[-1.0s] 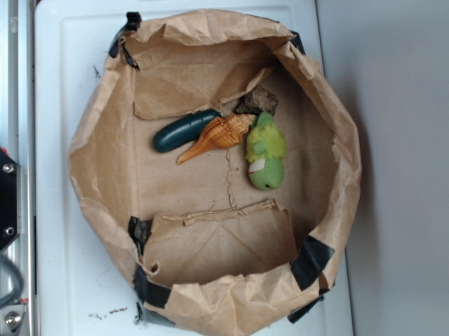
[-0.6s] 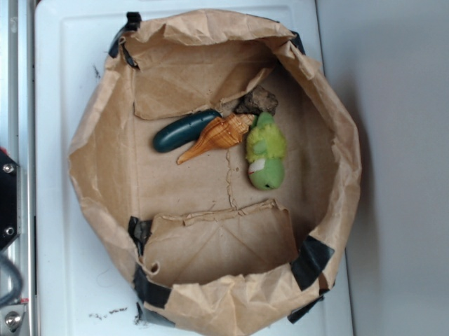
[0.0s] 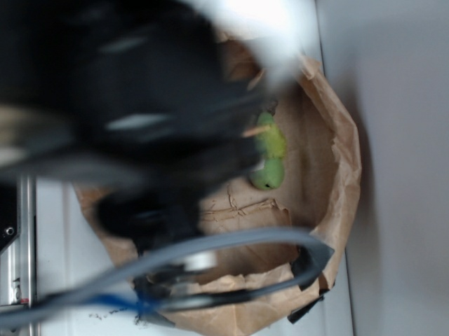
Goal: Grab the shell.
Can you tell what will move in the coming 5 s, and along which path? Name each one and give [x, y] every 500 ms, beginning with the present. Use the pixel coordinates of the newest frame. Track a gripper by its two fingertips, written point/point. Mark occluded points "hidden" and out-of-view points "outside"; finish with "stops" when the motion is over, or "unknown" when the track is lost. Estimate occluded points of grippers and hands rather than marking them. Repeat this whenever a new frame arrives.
green plush toy: [266, 153] hidden [266, 153] [266, 153] [266, 153] [267, 153] [270, 153] hidden hidden [288, 154] [290, 154]
black robot gripper: [184, 231]/[193, 112] [247, 221]/[253, 111] [237, 208]/[255, 104] [232, 197]/[256, 98] [233, 197]/[257, 98] [231, 203]/[247, 108] [246, 198]/[254, 106] [264, 196]/[279, 105] [265, 198]/[281, 107] [271, 190]/[277, 97] [274, 183]/[281, 93]

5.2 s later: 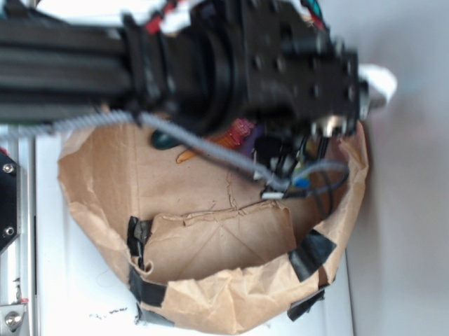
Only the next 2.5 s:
black robot gripper: [276, 181]/[282, 91] [268, 198]/[282, 106] [261, 201]/[276, 107] [248, 193]/[264, 100] [229, 182]/[247, 91] [230, 178]/[243, 94]

